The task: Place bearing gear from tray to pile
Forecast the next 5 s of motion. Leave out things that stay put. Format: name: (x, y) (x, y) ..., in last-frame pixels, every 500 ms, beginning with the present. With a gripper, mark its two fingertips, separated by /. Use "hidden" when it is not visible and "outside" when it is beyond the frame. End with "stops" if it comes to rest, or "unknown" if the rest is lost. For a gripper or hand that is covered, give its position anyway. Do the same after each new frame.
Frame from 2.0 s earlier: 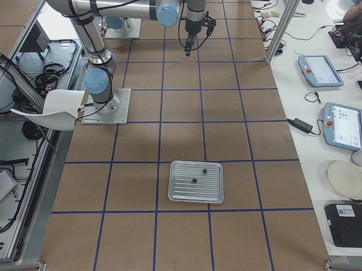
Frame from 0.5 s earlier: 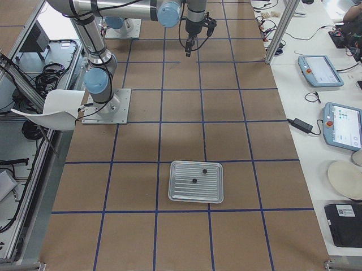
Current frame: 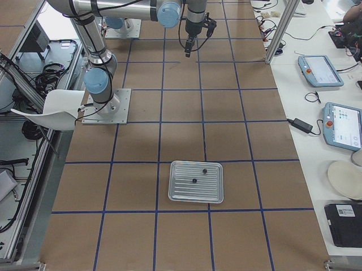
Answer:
robot's right gripper: (192, 45)/(188, 56) (193, 47)/(189, 58) (197, 61)/(193, 73) (200, 95)/(200, 110) (203, 135)/(208, 151) (207, 154)/(214, 169) (205, 161)/(211, 177) (205, 166)/(211, 179) (205, 169)/(209, 178) (204, 170)/(208, 176) (204, 169)/(206, 173)

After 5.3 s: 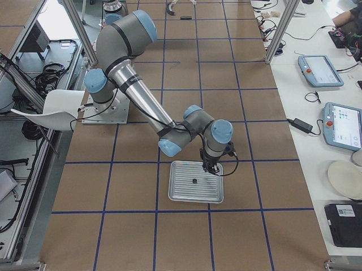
small black bearing gear: (206, 169) (206, 129) (206, 89) (204, 60) (196, 57) (188, 55) (187, 55) stops
robot's left gripper: outside outside outside outside outside outside outside outside (194, 19)/(196, 26) (188, 45)/(190, 53) (186, 50)/(187, 58)
robot's right gripper: (209, 150)/(211, 154) (217, 101)/(218, 104) (211, 68)/(212, 71) (202, 53)/(202, 56) (194, 50)/(194, 53) (186, 53)/(186, 55) (190, 49)/(190, 56) (205, 55)/(203, 65) (211, 71)/(210, 84) (208, 101)/(210, 115) (196, 136)/(201, 152)

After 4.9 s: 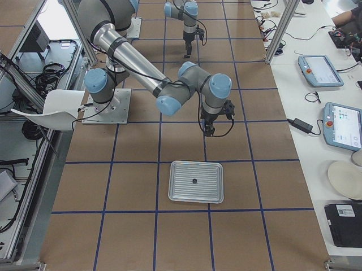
small black bearing gear: (195, 181) (195, 181) (195, 181) (195, 181) (195, 181) (195, 181) (195, 181) (198, 172) (204, 149) (204, 115) (203, 85)
robot's left gripper: (187, 50)/(188, 58) (186, 53)/(187, 58) (187, 54)/(187, 56) (196, 39)/(196, 41) (199, 17)/(199, 19) (192, 7)/(192, 8) (188, 9)/(188, 11) (191, 1)/(190, 7) outside outside outside
robot's right gripper: (200, 128)/(203, 144) (196, 157)/(201, 174) (196, 165)/(200, 182) (193, 170)/(196, 185) (191, 175)/(193, 185) (192, 177)/(194, 185) (193, 179)/(194, 183) (196, 173)/(197, 177) (203, 145)/(203, 149) (206, 113)/(206, 117) (204, 84)/(203, 87)

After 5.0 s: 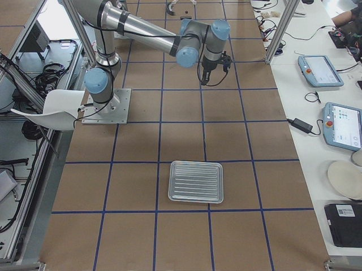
small black bearing gear: (203, 84) (198, 72) (193, 60) (189, 56) (186, 57) (186, 57) (186, 57) (186, 57) (186, 57) hidden hidden
robot's left gripper: outside outside outside outside outside/(193, 2) (190, 17)/(191, 24) (189, 34)/(190, 42) (188, 48)/(189, 56) (188, 52)/(189, 60) (186, 55)/(187, 62) (187, 57)/(187, 60)
robot's right gripper: (203, 83)/(203, 86) (198, 60)/(197, 63) (192, 54)/(192, 56) (187, 54)/(186, 56) (187, 53)/(186, 57) (199, 46)/(197, 57) (200, 45)/(199, 57) (194, 44)/(193, 55) stops

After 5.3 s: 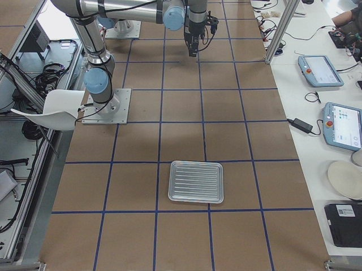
robot's left gripper: (190, 53)/(191, 56) (196, 36)/(196, 39) (194, 20)/(194, 23) (190, 12)/(190, 14) (187, 9)/(187, 11) (186, 8)/(186, 12) (187, 0)/(187, 5) outside outside/(190, 0) outside outside

